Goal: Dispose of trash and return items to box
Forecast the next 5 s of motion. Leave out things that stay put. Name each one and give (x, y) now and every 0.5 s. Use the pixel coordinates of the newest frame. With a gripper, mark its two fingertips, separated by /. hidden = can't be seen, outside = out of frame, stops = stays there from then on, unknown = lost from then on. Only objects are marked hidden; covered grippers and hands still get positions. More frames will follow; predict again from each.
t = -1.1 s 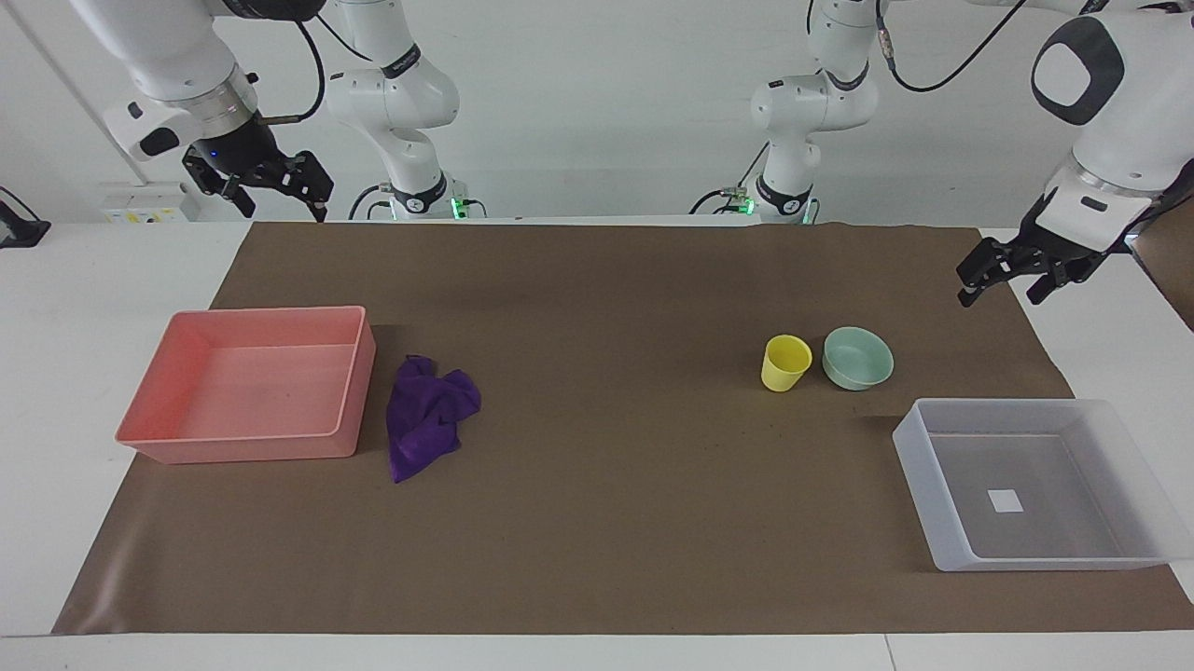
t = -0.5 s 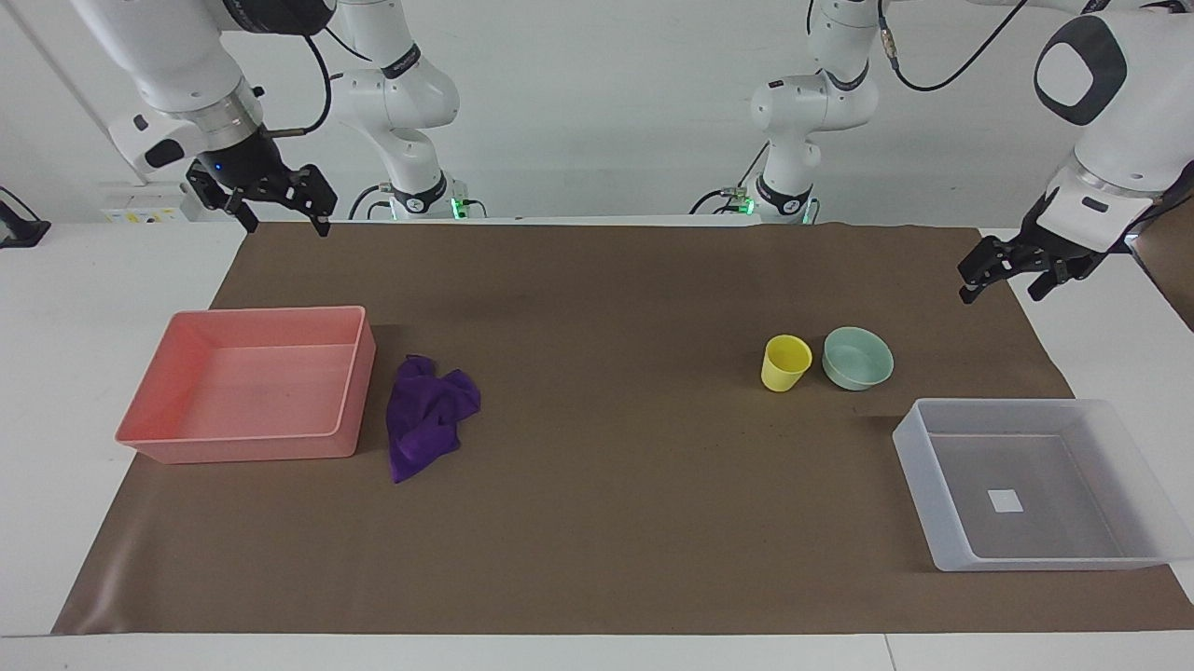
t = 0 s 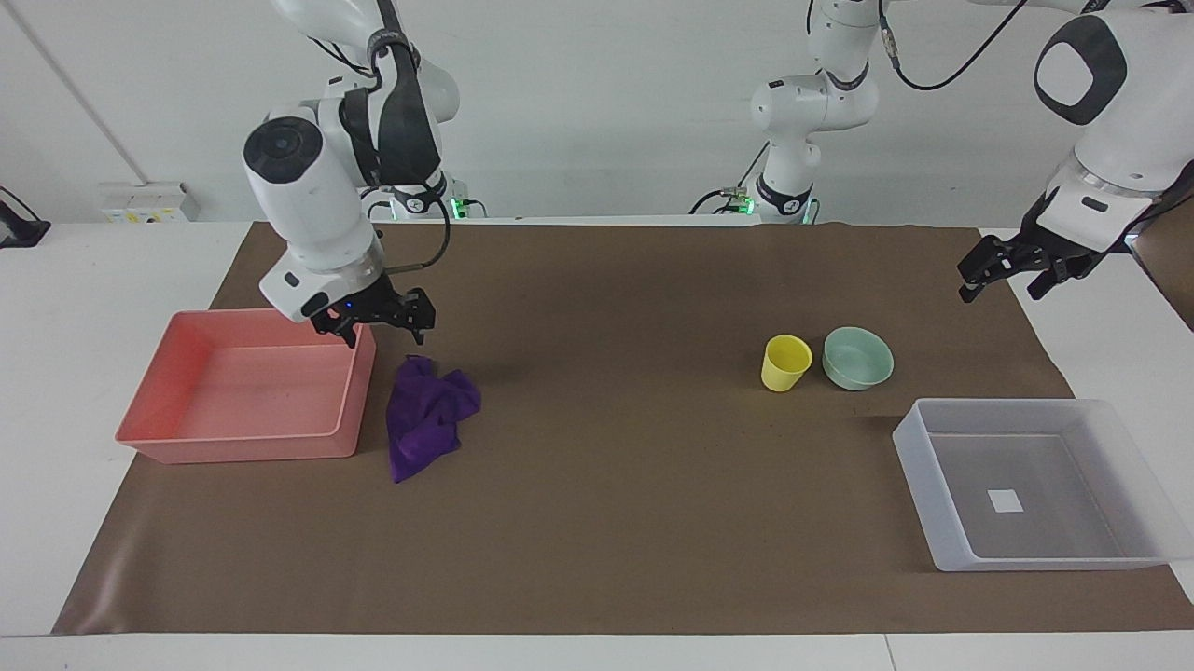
purple cloth: (429, 414) (429, 414) (428, 419) (440, 427) (390, 376) (256, 357) (259, 368) (289, 385) stops
pale green bowl: (858, 358) (858, 358) (858, 358) (858, 358) (858, 358) (855, 360) (904, 368) (998, 385) (1004, 484) (992, 492) (991, 492)
robot's left gripper: (971, 297)/(1034, 293) (970, 296)/(1033, 293) (937, 301)/(996, 299) (879, 339)/(928, 333) (858, 358)/(897, 351) (870, 367)/(878, 366) (906, 331)/(908, 330) (1023, 381)/(1024, 381) (1026, 479)/(1027, 478) (1018, 475)/(1046, 461) (876, 355)/(925, 346)
robot's right gripper: (353, 342)/(415, 339) (407, 385)/(461, 380) (427, 400)/(457, 397) (444, 394)/(450, 394) (395, 342)/(401, 341) (261, 324)/(267, 324) (265, 343)/(271, 343) (257, 349)/(290, 349) (252, 317)/(310, 319) (260, 266)/(323, 268) (245, 210)/(312, 207)

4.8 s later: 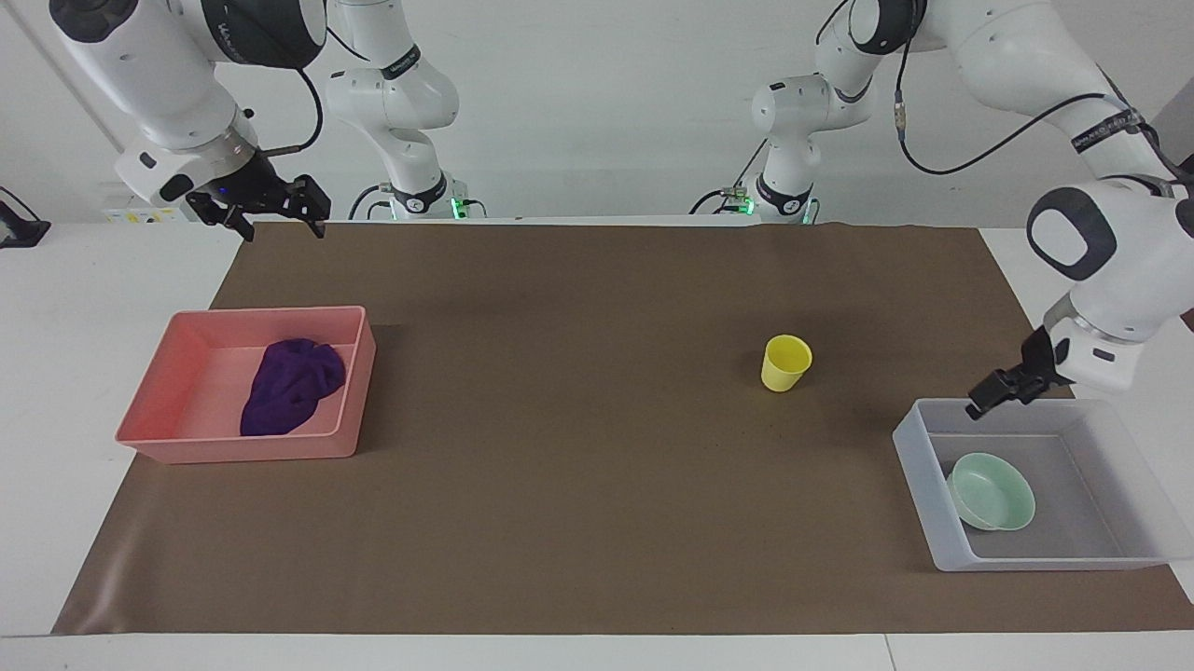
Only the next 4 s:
yellow cup: (785, 362) (785, 362) (785, 362) (796, 362) (885, 368) (991, 405) (1022, 459) (1019, 486) (1015, 490)
robot's left gripper: (976, 413)/(1022, 399) (815, 350)/(861, 341) (794, 356)/(832, 346) (811, 360)/(814, 359) (875, 349)/(877, 348) (1025, 391)/(1026, 390) (1037, 450)/(1038, 449) (1033, 472)/(1040, 458) (1027, 421)/(1056, 391)
robot's right gripper: (252, 234)/(318, 231) (242, 204)/(310, 201) (249, 212)/(316, 205) (251, 214)/(318, 206) (245, 217)/(313, 210) (241, 221)/(310, 214) stops

